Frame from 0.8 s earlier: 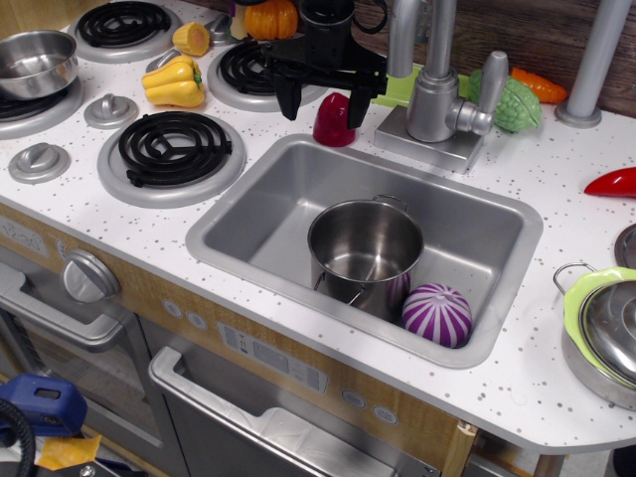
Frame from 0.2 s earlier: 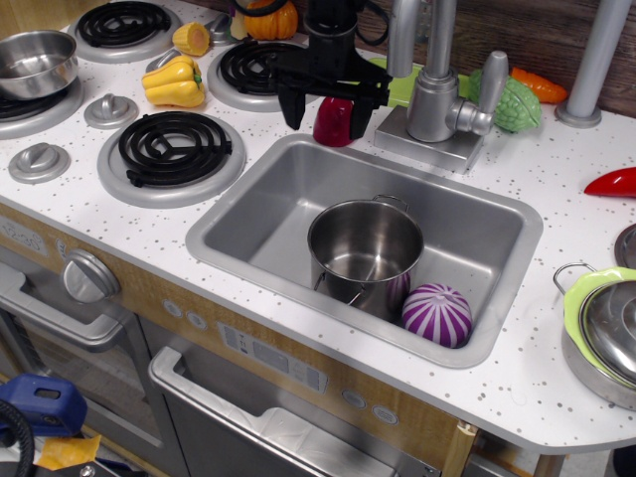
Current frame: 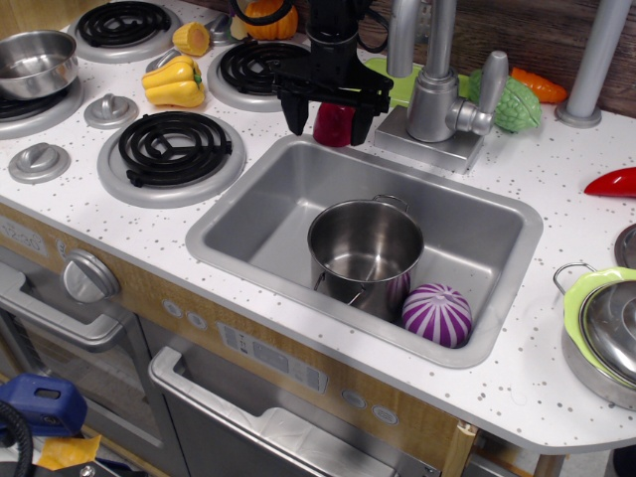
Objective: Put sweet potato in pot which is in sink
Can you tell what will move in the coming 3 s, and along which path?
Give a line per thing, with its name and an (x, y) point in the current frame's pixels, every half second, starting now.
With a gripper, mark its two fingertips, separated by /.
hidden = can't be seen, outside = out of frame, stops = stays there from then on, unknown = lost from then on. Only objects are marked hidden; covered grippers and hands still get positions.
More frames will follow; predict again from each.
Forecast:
dark red sweet potato piece: (335, 120) (332, 119) (327, 117) (323, 116) (321, 115) stops
black robot gripper: (297, 135)/(357, 146) (297, 125)/(354, 134) (291, 123)/(343, 130) (290, 127)/(340, 133) (291, 122)/(339, 129) (297, 115)/(340, 120) (297, 112)/(341, 119)

